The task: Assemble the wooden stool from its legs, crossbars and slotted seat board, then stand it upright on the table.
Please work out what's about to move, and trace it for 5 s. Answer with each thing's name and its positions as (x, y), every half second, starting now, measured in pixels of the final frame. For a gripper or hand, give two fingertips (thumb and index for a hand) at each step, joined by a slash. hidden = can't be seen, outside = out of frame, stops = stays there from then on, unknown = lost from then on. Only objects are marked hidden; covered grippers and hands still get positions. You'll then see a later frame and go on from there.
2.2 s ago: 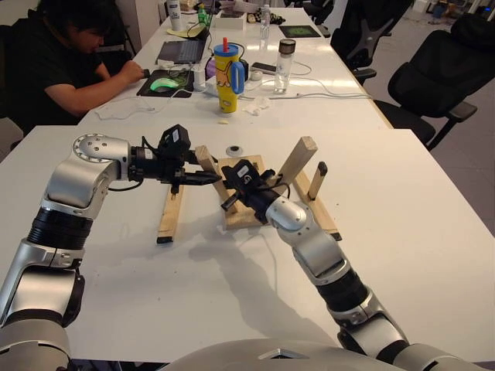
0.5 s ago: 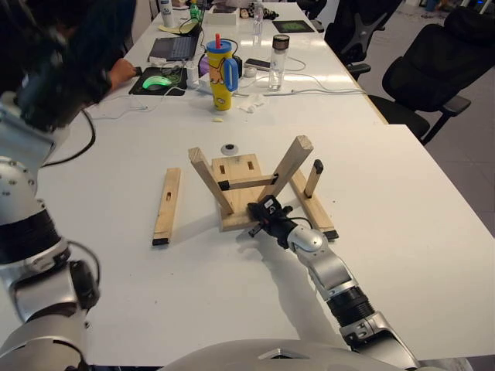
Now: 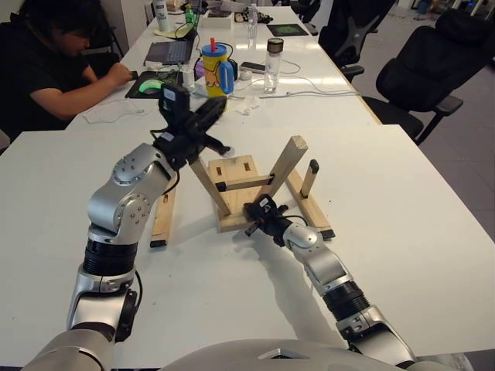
slotted wooden seat board: (237, 192) (241, 189) (241, 189) (239, 189) (235, 192) (222, 203) (213, 215) (219, 207) (231, 202) (241, 202) (241, 202)
wooden stool leg: (208, 183) (211, 180) (210, 181) (205, 178) (192, 178) (165, 178) (146, 178) (172, 155) (222, 137) (267, 133) (267, 133)
wooden stool leg: (281, 172) (288, 170) (287, 171) (281, 175) (269, 180) (230, 199) (196, 220) (179, 197) (184, 163) (206, 138) (206, 138)
black-tipped wooden crossbar: (244, 183) (249, 182) (247, 182) (242, 183) (230, 185) (199, 192) (172, 199) (179, 178) (206, 154) (237, 141) (237, 141)
wooden stool leg: (165, 208) (167, 204) (166, 204) (165, 204) (165, 204) (161, 203) (156, 202) stops
left gripper: (227, 97)/(222, 97) (217, 112)/(213, 109) (172, 171)/(168, 170) (179, 157)/(175, 156) (156, 186)/(152, 185) (180, 263)/(178, 260) (198, 283)/(196, 279) (202, 246)/(199, 243) (202, 206)/(198, 203) (208, 188)/(204, 184) (213, 186)/(201, 179)
right gripper: (244, 206)/(247, 203) (238, 196)/(241, 194) (328, 176)/(332, 175) (304, 166)/(308, 163) (279, 165)/(282, 163) (248, 177)/(251, 174) (242, 195)/(244, 192) (252, 209)/(254, 205) (248, 211)/(250, 207) (247, 206)/(253, 202) (306, 213)/(328, 203)
hand on the right: (129, 73)/(133, 76) (132, 60)/(136, 63) stops

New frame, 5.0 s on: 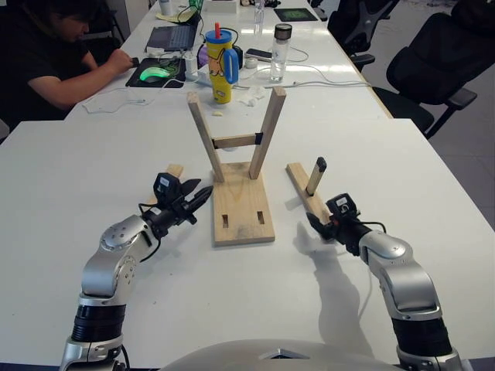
wooden stool leg: (267, 133) (267, 133) (267, 133) (267, 133) (267, 133) (267, 133) (266, 133) (267, 133) (261, 126) stops
wooden stool leg: (311, 201) (311, 201) (306, 195) (289, 191) (271, 188) (256, 188) (254, 203) (192, 183) (179, 179) (189, 182) (197, 181)
black-tipped wooden crossbar: (316, 176) (316, 176) (319, 172) (314, 164) (308, 155) (302, 151) (294, 166) (228, 151) (217, 154) (226, 163) (233, 166)
left gripper: (213, 186)/(201, 179) (227, 191)/(210, 180) (230, 184)/(213, 172) (230, 170)/(215, 160) (231, 156)/(217, 148) (231, 150)/(220, 143) (230, 177)/(224, 168) (174, 165)/(168, 155) (166, 165)/(161, 152) (181, 172)/(175, 157) (192, 172)/(185, 157)
right gripper: (306, 213)/(328, 203) (305, 210)/(326, 201) (302, 206)/(319, 200) (292, 208)/(306, 199) (282, 211)/(293, 199) (274, 216)/(282, 200) (272, 226)/(278, 209) (266, 244)/(271, 218) (275, 231)/(280, 205) (269, 236)/(275, 211) (266, 237)/(273, 212)

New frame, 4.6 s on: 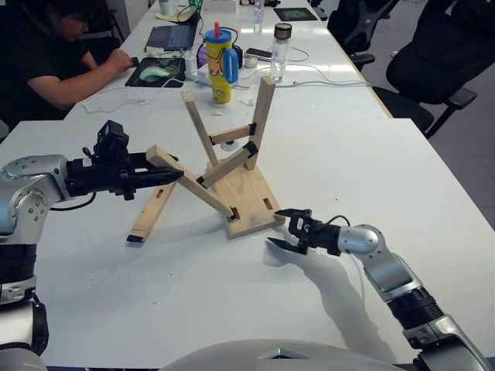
slotted wooden seat board: (244, 195) (244, 194) (245, 193) (245, 193) (240, 195) (231, 195) stops
wooden stool leg: (260, 124) (260, 123) (261, 123) (262, 124) (264, 131) (265, 133) (266, 133) (268, 137) (268, 137) (267, 136) (270, 133)
wooden stool leg: (202, 134) (203, 134) (204, 133) (206, 134) (208, 136) (208, 132) (210, 130) (210, 134) (211, 133) (210, 132) (210, 128)
black-tipped wooden crossbar: (232, 134) (233, 133) (234, 133) (235, 134) (237, 138) (236, 137) (238, 136) (239, 141) (239, 141) (238, 140) (239, 136)
wooden stool leg: (192, 182) (198, 181) (205, 180) (212, 181) (206, 185) (191, 179) (188, 179) (186, 184) stops
black-tipped wooden crossbar: (227, 165) (235, 166) (242, 167) (250, 171) (245, 184) (230, 186) (227, 186) (226, 193) stops
wooden stool leg: (156, 202) (156, 202) (156, 202) (157, 203) (157, 205) (157, 205) (158, 205) (158, 206) (157, 205) (152, 186) (152, 94)
left gripper: (184, 173)/(178, 158) (194, 172)/(187, 157) (203, 171)/(197, 155) (213, 174)/(207, 156) (214, 198)/(206, 175) (184, 206)/(166, 184) (157, 203)/(128, 186) (169, 226)/(144, 212) (167, 220)/(147, 211) (156, 200)/(141, 195) (160, 118)/(141, 111)
right gripper: (267, 238)/(274, 213) (266, 236)/(273, 212) (265, 234)/(273, 211) (263, 233)/(271, 211) (248, 238)/(258, 217) (232, 242)/(242, 220) (232, 241)/(242, 219) (231, 247)/(241, 224) (243, 231)/(256, 210) (281, 226)/(296, 212) (294, 169)/(312, 160)
hand on the right: (130, 60)/(134, 63) (131, 60)/(135, 63) (132, 61)/(135, 64) (133, 63)/(137, 66) (132, 71)/(136, 74) (132, 71)/(135, 75) (135, 70)/(139, 73) (133, 70)/(137, 73) (133, 70)/(137, 74) (130, 69)/(134, 73) (124, 62)/(128, 67)

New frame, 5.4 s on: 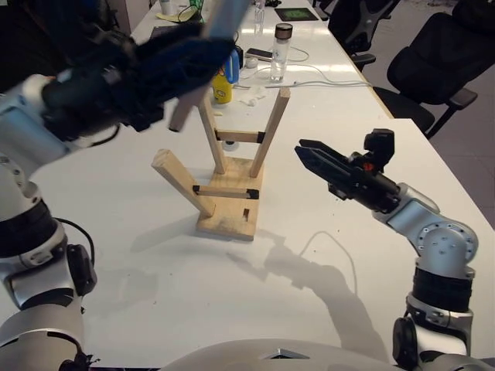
wooden stool leg: (270, 133) (269, 133) (270, 133) (270, 133) (270, 133) (270, 133) (270, 133) (268, 133) (263, 134) (259, 134) (256, 135)
wooden stool leg: (210, 128) (209, 128) (210, 128) (210, 128) (209, 128) (209, 128) (210, 128) (208, 129) (203, 130) stops
black-tipped wooden crossbar: (239, 136) (238, 136) (239, 136) (239, 136) (239, 136) (239, 136) (240, 136) (237, 137) (232, 138) (229, 139) (229, 139)
black-tipped wooden crossbar: (226, 192) (226, 192) (226, 192) (226, 192) (226, 192) (226, 192) (226, 192) (224, 193) (220, 193) (217, 192) (215, 189)
wooden stool leg: (217, 39) (300, 154) (296, 189) (296, 193) (293, 191) (288, 188) (283, 183) (275, 184) (265, 188) (257, 188) (252, 185)
left gripper: (234, 45)/(209, 25) (268, 196)/(252, 177) (263, 226)/(251, 202) (262, 227)/(252, 202) (255, 232)/(243, 209) (246, 238)/(233, 216) (243, 240)/(229, 220) (246, 241)/(231, 220) (248, 241)/(233, 221) (248, 239)/(232, 221) (242, 234)/(225, 217)
right gripper: (295, 148)/(299, 141) (343, 152)/(320, 149) (345, 143)/(316, 137) (339, 153)/(322, 148) (323, 161)/(315, 153) (305, 169)/(304, 156) (291, 170)/(292, 154) (276, 177)/(277, 157) (261, 186)/(262, 164) (250, 187)/(252, 165) (244, 182)/(246, 162)
hand on the right: outside (127, 63)/(131, 69) (127, 63)/(131, 69) (126, 63)/(131, 69) (127, 64)/(131, 69) (127, 64)/(132, 69) (129, 63)/(133, 69) (126, 64)/(130, 70) (123, 66)/(127, 72) (126, 70)/(129, 76) (129, 75)/(133, 80)

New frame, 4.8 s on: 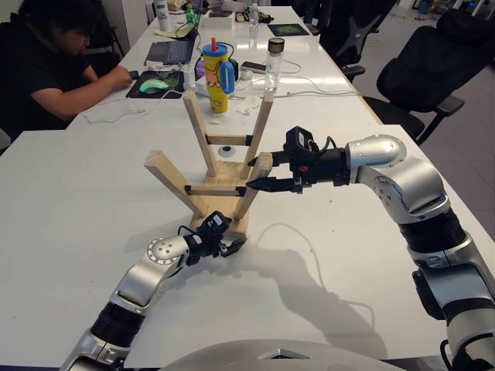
slotted wooden seat board: (222, 198) (221, 196) (219, 194) (217, 192) (221, 190) (224, 190) (223, 191) (224, 190) (225, 188) (225, 185) (227, 185)
wooden stool leg: (257, 135) (256, 135) (255, 135) (251, 134) (253, 130) (255, 128) (254, 129) (256, 130) (256, 127) (253, 122) (256, 121)
wooden stool leg: (200, 133) (201, 131) (201, 129) (198, 129) (198, 127) (200, 126) (199, 128) (202, 127) (200, 125) (195, 121) (199, 121)
black-tipped wooden crossbar: (229, 140) (229, 138) (228, 136) (226, 136) (226, 133) (228, 132) (227, 133) (229, 133) (228, 131) (224, 127) (228, 126)
wooden stool leg: (176, 183) (174, 179) (172, 174) (170, 173) (174, 172) (179, 173) (179, 175) (181, 174) (182, 173) stops
black-tipped wooden crossbar: (216, 191) (213, 187) (209, 182) (207, 182) (211, 180) (217, 179) (217, 181) (218, 181) (220, 180) (220, 177) (224, 176)
wooden stool leg: (254, 186) (250, 183) (246, 180) (243, 179) (248, 176) (254, 174) (254, 176) (256, 175) (257, 173) (258, 169) (261, 169)
left gripper: (247, 238)/(231, 220) (234, 228)/(215, 213) (221, 218)/(199, 206) (220, 218)/(197, 205) (225, 217)/(203, 205) (230, 218)/(208, 206) (232, 218)/(211, 206) (234, 218)/(213, 205) (235, 217)/(215, 206) (234, 217)/(217, 207) (130, 164)/(120, 164)
right gripper: (246, 184)/(247, 164) (241, 179)/(244, 160) (237, 175)/(240, 156) (233, 173)/(237, 154) (255, 194)/(262, 177) (287, 83)/(297, 77) (261, 56)/(272, 54) (228, 98)/(240, 95) (248, 121)/(258, 118) (289, 153)/(295, 151) (309, 135)/(313, 134)
hand on the right: (128, 75)/(132, 80) (129, 75)/(133, 80) (131, 74)/(134, 80) (131, 74)/(135, 80) (134, 71)/(138, 77) (136, 70)/(140, 75) (136, 72)/(140, 78) (138, 73)/(141, 78) (135, 69)/(139, 75) (130, 64)/(134, 70) (135, 62)/(138, 68)

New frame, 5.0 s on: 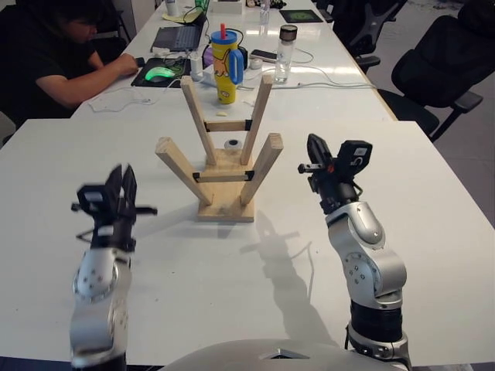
slotted wooden seat board: (227, 185) (225, 185) (225, 185) (238, 195) (246, 202) (252, 208) (254, 211) (254, 209) (264, 190) (268, 193) (267, 193)
wooden stool leg: (256, 121) (255, 121) (254, 121) (294, 151) (308, 171) (313, 186) (315, 193) (314, 187) (290, 125) (284, 129) (283, 129)
wooden stool leg: (199, 121) (196, 121) (196, 121) (249, 126) (272, 134) (284, 142) (288, 146) (287, 144) (274, 161) (272, 169) (271, 169)
black-tipped wooden crossbar: (228, 126) (226, 127) (226, 127) (266, 146) (283, 158) (292, 167) (295, 171) (294, 169) (279, 145) (276, 151) (275, 151)
wooden stool leg: (184, 172) (182, 172) (182, 172) (185, 157) (194, 153) (203, 154) (207, 154) (207, 151) (213, 171) (216, 185) (215, 185)
black-tipped wooden crossbar: (224, 176) (221, 178) (220, 178) (202, 173) (203, 173) (209, 174) (211, 175) (210, 172) (212, 160) (213, 167) (212, 167)
wooden stool leg: (261, 169) (258, 170) (258, 170) (218, 191) (208, 198) (208, 200) (207, 201) (207, 195) (211, 134) (212, 144) (210, 144)
left gripper: (130, 164)/(120, 164) (163, 159)/(157, 158) (174, 216)/(170, 214) (195, 219)/(192, 216) (196, 222)/(192, 220) (190, 231)/(186, 229) (196, 234)/(192, 231) (206, 231)/(203, 228) (207, 200)/(203, 196) (206, 213)/(199, 203) (217, 214)/(204, 192)
right gripper: (309, 135)/(313, 134) (271, 162)/(275, 159) (265, 138)/(269, 135) (218, 163)/(221, 160) (243, 192)/(247, 189) (291, 218)/(294, 216) (308, 225)/(312, 223) (307, 219)/(311, 216) (320, 167)/(323, 164) (330, 181)/(334, 179) (333, 193)/(336, 191)

